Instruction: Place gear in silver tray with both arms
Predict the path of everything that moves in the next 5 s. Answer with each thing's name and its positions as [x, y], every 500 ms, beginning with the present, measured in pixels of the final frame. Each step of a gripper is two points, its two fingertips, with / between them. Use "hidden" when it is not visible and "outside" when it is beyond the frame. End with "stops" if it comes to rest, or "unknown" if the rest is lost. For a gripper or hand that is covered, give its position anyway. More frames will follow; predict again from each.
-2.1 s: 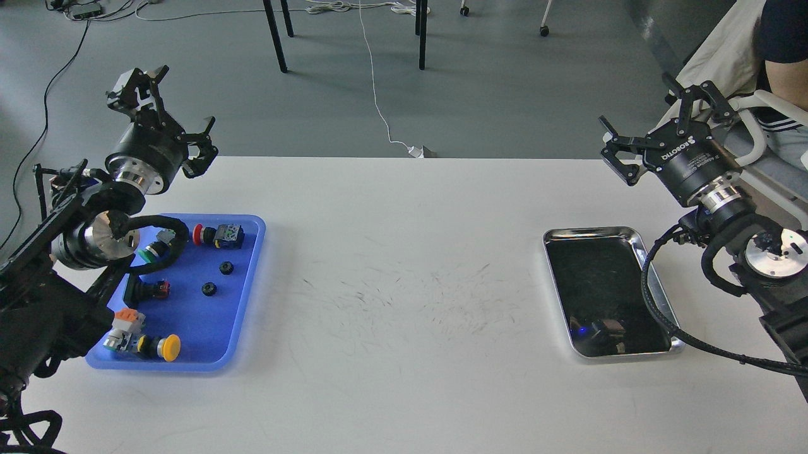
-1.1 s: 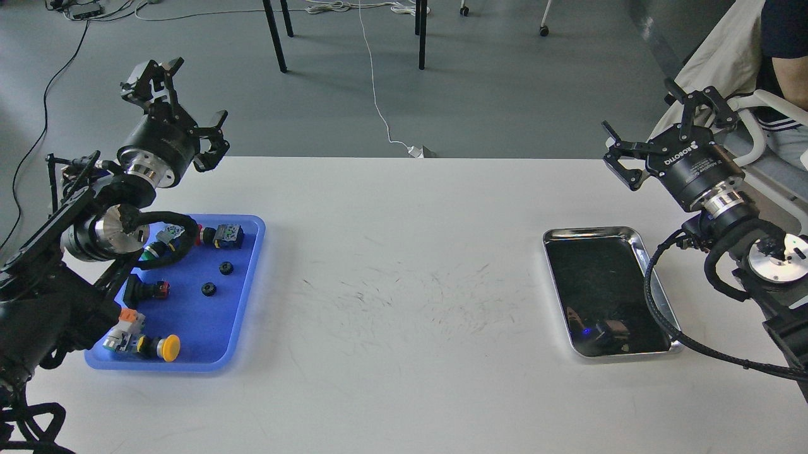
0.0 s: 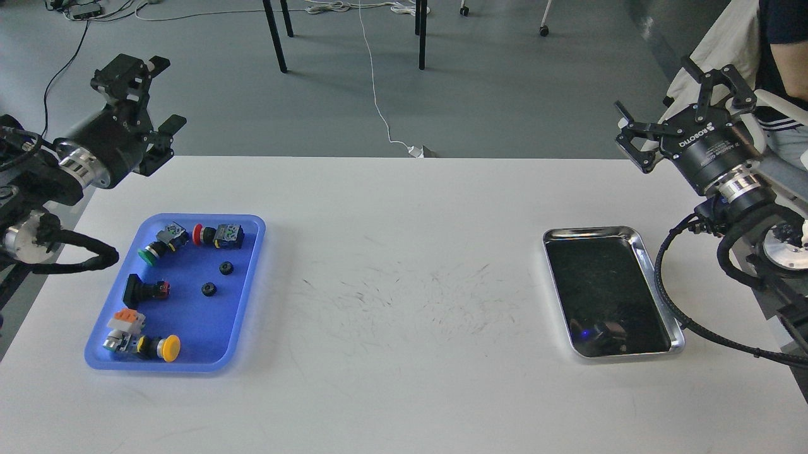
small black gear: [226, 267] [226, 267] [226, 267] [226, 267] [226, 267] [227, 267] [230, 267] [229, 267] [229, 235] [331, 226] [509, 265]
robot's left gripper: [158, 61]/[178, 114] [218, 216]/[176, 220] [234, 259]/[193, 238] [235, 273]/[200, 252] [242, 272]/[217, 256] [238, 277]/[223, 266] [243, 272]/[229, 261] [234, 269]/[231, 266] [219, 260]/[216, 258] [328, 190]/[325, 188] [519, 273]/[516, 271]
robot's right gripper: [682, 59]/[620, 101] [676, 64]/[616, 105] [677, 66]/[617, 107] [679, 66]/[618, 107] [677, 66]/[617, 107] [674, 67]/[614, 108] [673, 67]/[613, 108] [672, 68]/[613, 109] [672, 67]/[612, 108] [688, 63]/[628, 105] [723, 87]/[666, 130]

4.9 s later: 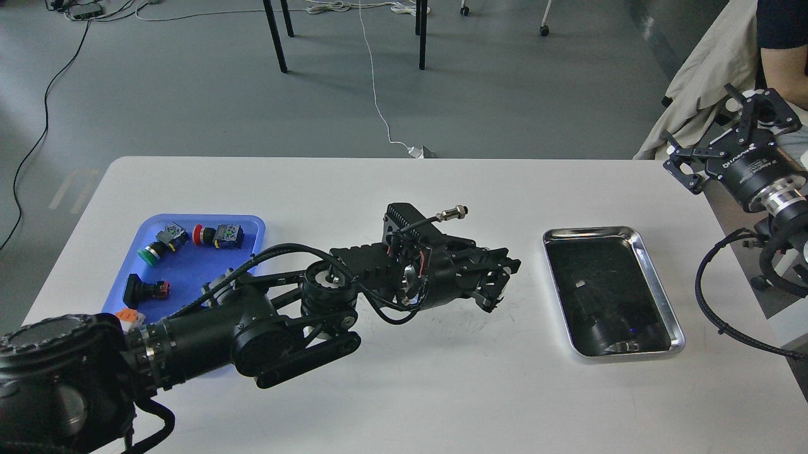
small black gear: [511, 261] [488, 302] [484, 317] hidden [475, 325] [475, 325] [475, 325] [475, 325] [475, 325] [475, 325] [475, 317]
robot's left gripper: [515, 265]/[512, 262] [488, 305]/[485, 303] [495, 326]/[478, 311] [504, 318]/[467, 293] [392, 159]/[357, 170] [223, 106]/[209, 144] [218, 106]/[207, 145] [216, 103]/[206, 142] [213, 101]/[203, 140] stops
robot's right gripper: [725, 87]/[668, 129] [711, 74]/[654, 118] [701, 70]/[646, 115] [683, 62]/[629, 110] [563, 59]/[537, 122] [409, 201]/[448, 226] [434, 319]/[478, 307] [440, 323]/[480, 308] [444, 323]/[479, 306] [452, 330]/[480, 315] [464, 326]/[475, 320]

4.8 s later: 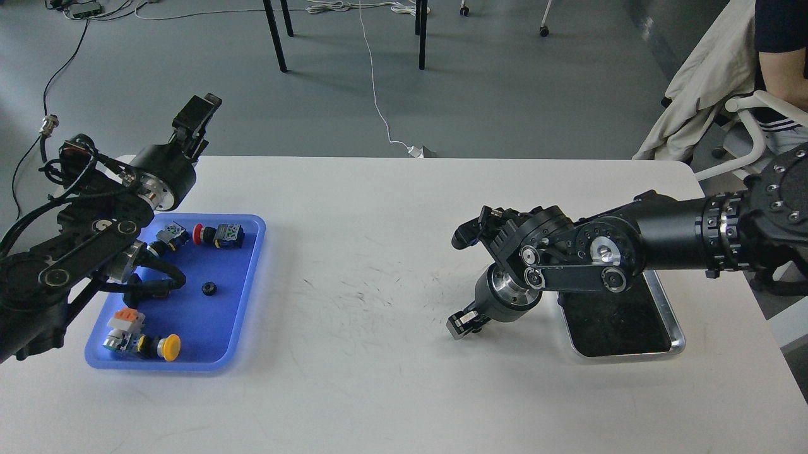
small black gear: [475, 325] [475, 303] [571, 257] [612, 256] [604, 266] stops
robot's left gripper: [211, 98]/[201, 138] [208, 97]/[199, 137] [209, 95]/[200, 135] [213, 93]/[204, 133] [213, 92]/[204, 132] [210, 90]/[200, 131] [219, 115]/[198, 148] [227, 268]/[184, 248] [232, 293]/[195, 267] [226, 293]/[203, 278] [219, 288]/[217, 287]
robot's right gripper: [461, 330]/[479, 320] [467, 316]/[467, 316] [556, 224]/[558, 224] [614, 259]/[618, 259] [579, 257]/[625, 255] [577, 83]/[611, 113] [777, 29]/[716, 90] [710, 116]/[656, 158] [647, 132]/[599, 171] stops

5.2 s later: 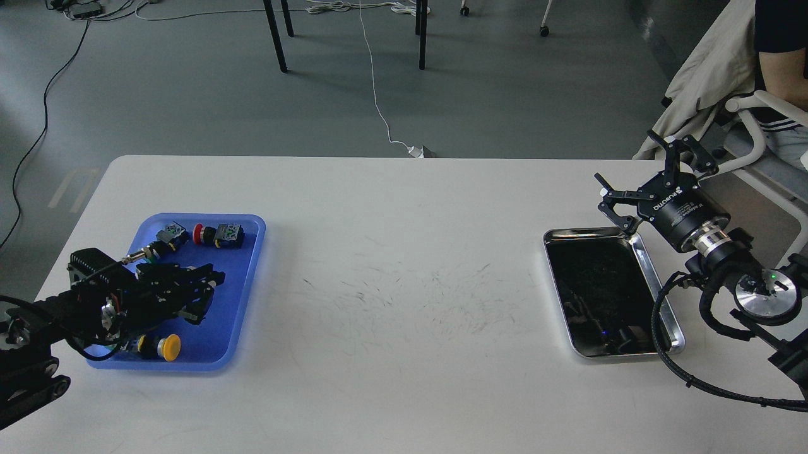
small black gear: [215, 275] [360, 186] [506, 273] [484, 302] [472, 308] hidden [473, 318] stops
robot's left gripper: [219, 276]/[216, 274] [360, 185]/[357, 183] [517, 280]/[514, 278] [488, 303]/[485, 301] [485, 314]/[469, 300] [502, 276]/[461, 258] [360, 128]/[331, 152] [271, 109]/[260, 149] [278, 109]/[267, 149] stops
robot's right gripper: [648, 133]/[600, 173] [669, 102]/[623, 149] [708, 94]/[659, 143] [709, 94]/[661, 143] [710, 94]/[660, 143] [694, 81]/[648, 133] [521, 157]/[534, 203] [455, 282]/[499, 277] [454, 312]/[495, 293] [454, 325]/[487, 306] [461, 325]/[483, 311]

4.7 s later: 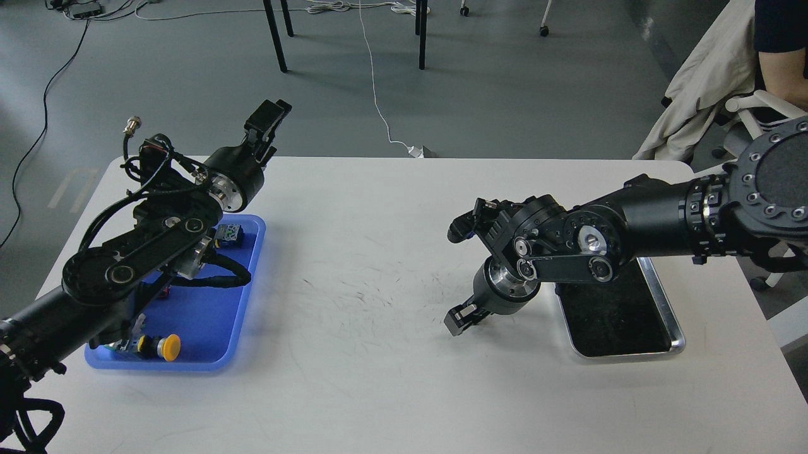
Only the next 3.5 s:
small black gear: [473, 318] [473, 318] [526, 284] [611, 249] [612, 305] stops
robot's left gripper: [281, 104]/[270, 145] [279, 102]/[268, 142] [278, 98]/[268, 139] [285, 96]/[274, 137] [290, 94]/[279, 135] [286, 92]/[275, 133] [265, 76]/[260, 121] [249, 71]/[250, 119]
robot's right gripper: [458, 327]/[486, 311] [466, 321]/[479, 314] [478, 280]/[478, 280] [616, 264]/[617, 264] [601, 307]/[615, 306] [573, 246]/[620, 250] outside/[647, 65] [644, 94]/[595, 135]

